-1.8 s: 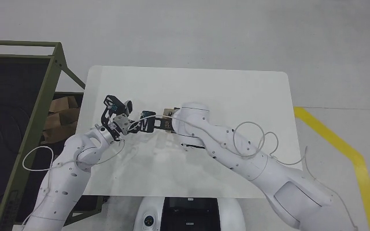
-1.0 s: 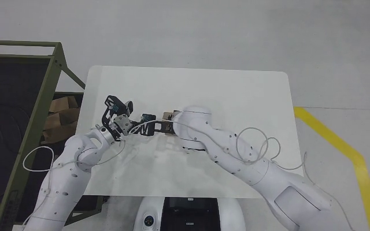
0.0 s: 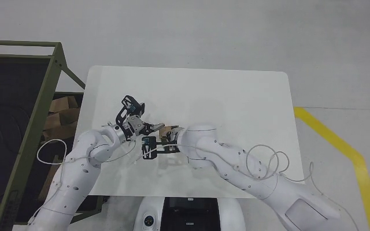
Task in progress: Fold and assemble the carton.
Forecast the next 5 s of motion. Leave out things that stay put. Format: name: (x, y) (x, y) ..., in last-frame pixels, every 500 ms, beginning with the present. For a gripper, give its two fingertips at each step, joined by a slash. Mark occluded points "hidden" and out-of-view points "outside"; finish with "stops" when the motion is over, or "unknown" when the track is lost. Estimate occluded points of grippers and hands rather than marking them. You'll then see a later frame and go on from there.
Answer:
robot's left gripper: (144, 106)/(165, 127) (148, 107)/(168, 129) (149, 107)/(168, 130) (150, 108)/(169, 131) stops
robot's right gripper: (168, 138)/(168, 137) (170, 145)/(169, 133) (171, 145)/(171, 133) (171, 144)/(171, 132) (172, 145)/(172, 133) (172, 144)/(172, 131) (172, 144)/(173, 131) stops

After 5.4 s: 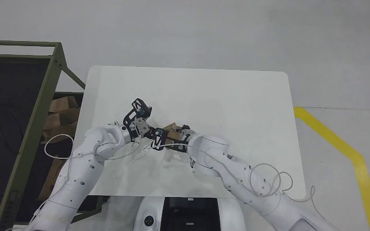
brown cardboard carton: (170, 136) (170, 136) (170, 136) (170, 136) (170, 136) (170, 136) (170, 136) (172, 135) (174, 134) (176, 132) (172, 128)
robot's left gripper: (151, 109)/(169, 133) (151, 109)/(169, 133) (150, 110)/(168, 133) (149, 108)/(167, 135) (148, 119)/(165, 148) (147, 120)/(165, 148) (155, 125)/(170, 154) (161, 124)/(176, 152) (163, 122)/(178, 150) (165, 123)/(179, 146) (167, 124)/(178, 141)
robot's right gripper: (172, 141)/(176, 127) (170, 145)/(174, 131) (169, 141)/(175, 126) (173, 140)/(193, 110) (179, 130)/(205, 102) stops

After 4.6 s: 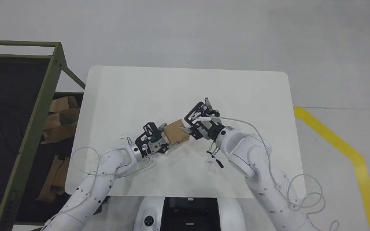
brown cardboard carton: (176, 132) (171, 126) (166, 121) (165, 115) (167, 110) (170, 106) (176, 105) (181, 106) (187, 105) (191, 116) (185, 122)
robot's left gripper: (167, 125)/(178, 143) (166, 122)/(177, 139) (157, 113)/(169, 130) (155, 112)/(166, 129) (153, 103)/(165, 118) (163, 98)/(172, 117) (165, 97)/(174, 117) (174, 97)/(176, 118) (186, 96)/(179, 119) (196, 104)/(175, 128) (194, 101)/(158, 132)
robot's right gripper: (179, 130)/(205, 102) (179, 130)/(205, 102) (179, 130)/(205, 102) (179, 130)/(205, 102) (183, 130)/(209, 102) (201, 133)/(228, 107) (209, 131)/(239, 108) stops

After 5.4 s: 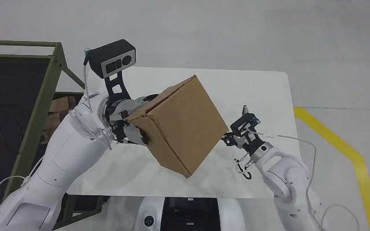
brown cardboard carton: (178, 125) (174, 121) (187, 114) (203, 110) (197, 112) (186, 108) (178, 119) (173, 124) (177, 109) (167, 108) (164, 107)
robot's left gripper: (190, 105)/(147, 139) (176, 100)/(156, 145) (179, 84)/(188, 134) (185, 87)/(206, 133) (181, 90)/(200, 140) (176, 86)/(175, 138) (181, 97)/(160, 148) (178, 103)/(149, 154) (177, 90)/(166, 135) (157, 88)/(157, 120) (158, 95)/(159, 125)

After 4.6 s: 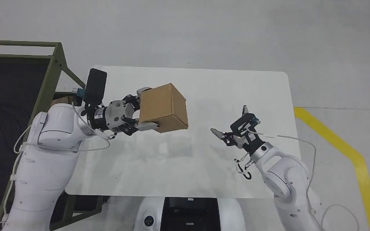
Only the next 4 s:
brown cardboard carton: (164, 109) (164, 106) (165, 108) (173, 122) (176, 129) (175, 134) (171, 135) stops
robot's left gripper: (158, 95)/(159, 125) (158, 94)/(160, 123) (157, 97)/(163, 115) (166, 113)/(171, 132) (172, 121)/(175, 140) (170, 120)/(173, 144) (166, 115)/(170, 146) (152, 100)/(160, 129) (118, 88)/(142, 101)
robot's right gripper: (209, 131)/(239, 108) (209, 131)/(239, 108) (209, 131)/(239, 108) (209, 131)/(239, 108) (209, 131)/(239, 108) (209, 131)/(239, 108) (209, 131)/(239, 108) (217, 121)/(252, 103) (220, 116)/(255, 104)

